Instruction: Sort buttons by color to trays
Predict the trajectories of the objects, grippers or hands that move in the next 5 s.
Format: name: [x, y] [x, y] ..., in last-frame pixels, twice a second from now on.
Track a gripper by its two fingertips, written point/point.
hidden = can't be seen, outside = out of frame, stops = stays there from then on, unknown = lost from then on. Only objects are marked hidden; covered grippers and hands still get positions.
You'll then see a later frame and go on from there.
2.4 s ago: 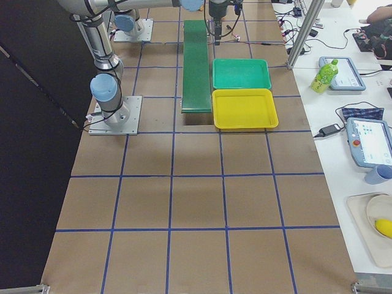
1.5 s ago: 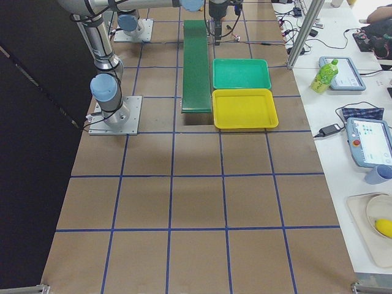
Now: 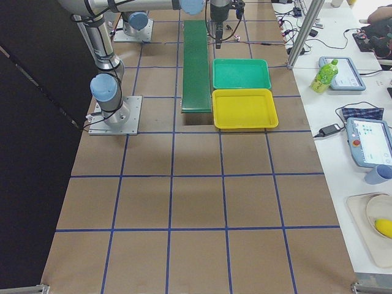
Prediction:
robot's left gripper: outside/[207, 3] [217, 9]/[206, 10] [218, 13]/[207, 14] [220, 14]/[208, 15] [221, 15]/[209, 16] [222, 15]/[210, 16] [223, 15]/[211, 16] [223, 15]/[212, 16] [223, 18]/[212, 19] [222, 17]/[212, 18] [220, 10]/[210, 12]

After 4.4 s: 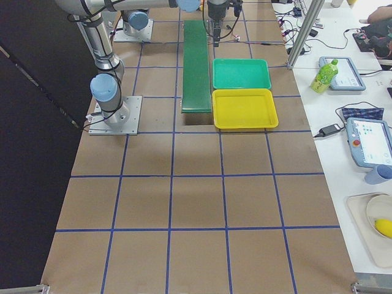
orange cylinder: hidden hidden hidden hidden [196, 19] [195, 24] [194, 29] hidden hidden hidden hidden
robot's left gripper: [222, 18]/[212, 19] [221, 12]/[211, 14] [214, 6]/[206, 10] [203, 11]/[199, 15] [195, 19]/[195, 25] [192, 24]/[193, 30] [194, 20]/[195, 26] [207, 5]/[208, 11] [219, 3]/[219, 8] [226, 4]/[225, 9] [227, 4]/[225, 9]
robot's right gripper: [216, 34]/[216, 46] [216, 34]/[216, 46] [216, 34]/[216, 46] [216, 34]/[216, 46] [216, 34]/[216, 46] [216, 34]/[216, 46] [216, 33]/[216, 45] [211, 43]/[211, 55] [193, 63]/[193, 75] [191, 70]/[190, 81] [192, 69]/[193, 80]

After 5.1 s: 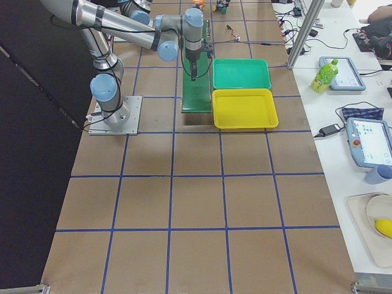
green push button: [224, 9] [224, 9] [224, 9] [219, 11] [212, 12] [205, 14] hidden hidden hidden hidden hidden
robot's left gripper: [227, 4]/[225, 9] [226, 6]/[224, 11] [224, 9]/[222, 13] [223, 10]/[221, 13] [219, 6]/[219, 9] [206, 8]/[208, 13] [194, 21]/[195, 27] [193, 28]/[193, 34] [197, 22]/[197, 29] [207, 6]/[208, 12] outside
robot's right gripper: [192, 69]/[193, 80] [189, 70]/[198, 79] [187, 72]/[202, 76] [185, 74]/[201, 75] [183, 76]/[199, 77] stops

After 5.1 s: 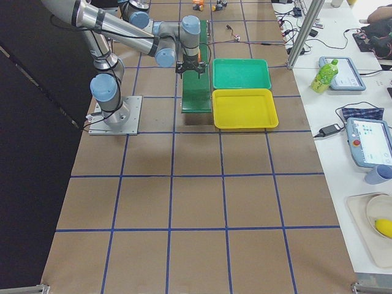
orange cylinder: [197, 55] [197, 57] [197, 59] [197, 61] [197, 63] [197, 66] [197, 68] [197, 70] [197, 72] [197, 74] [197, 76]
robot's left gripper: outside outside/[218, 1] outside/[218, 4] [220, 0]/[217, 5] [221, 3]/[218, 7] [221, 4]/[219, 6] [219, 0]/[217, 2] [210, 5]/[209, 7] [203, 14]/[204, 17] [195, 26]/[196, 28] [194, 29]/[195, 32]
robot's right gripper: [182, 78]/[198, 78] [182, 78]/[198, 78] [182, 78]/[198, 78] [183, 78]/[199, 78] [187, 80]/[203, 79] [187, 81]/[203, 80] [187, 81]/[203, 80] [187, 81]/[203, 80] [189, 84]/[204, 85] stops

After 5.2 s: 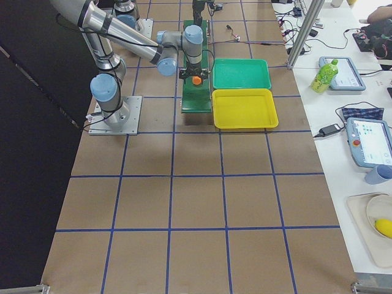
orange cylinder: [197, 77] [197, 79] [197, 81] [197, 83] [197, 85] [197, 87] [197, 90] [197, 92] [197, 94] [197, 96] [197, 98]
yellow push button: [217, 8] [217, 8] [217, 8] [217, 8] [217, 8] [216, 8] [215, 7] [214, 6] [207, 9] [197, 15] hidden
robot's left gripper: [194, 27]/[196, 32] [201, 14]/[205, 20] [212, 1]/[215, 8] outside/[219, 6] [217, 5]/[219, 11] [216, 9]/[217, 13] [215, 9]/[216, 11] [215, 6]/[215, 9] [204, 14]/[204, 16] [195, 24]/[194, 27] [192, 30]/[191, 33]
robot's right gripper: [186, 83]/[201, 83] [186, 83]/[201, 83] [186, 83]/[201, 83] [186, 83]/[201, 83] [186, 84]/[202, 84] [186, 86]/[202, 86] [186, 80]/[202, 80] [189, 76]/[204, 75] stops

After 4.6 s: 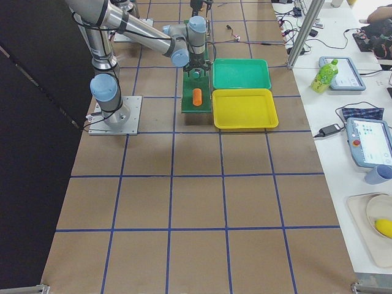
orange cylinder: [197, 97] [197, 99] [197, 101] [198, 113] [198, 125] [199, 135] stops
green push button: [197, 73] [198, 74] [201, 74] [214, 76] [227, 77] [238, 78] stops
robot's left gripper: [193, 27]/[192, 30] [194, 30]/[193, 32] [198, 20]/[197, 27] [198, 6]/[197, 13] [195, 2]/[193, 8] [199, 2]/[195, 8] outside/[195, 4] stops
robot's right gripper: [189, 76]/[204, 76] [192, 78]/[201, 77] [198, 77]/[203, 76] [217, 72]/[222, 70] [228, 74]/[235, 73] [223, 71]/[238, 68] [206, 69]/[222, 68] [189, 78]/[205, 78] [190, 75]/[203, 81] [195, 72]/[201, 83] [198, 71]/[200, 82]

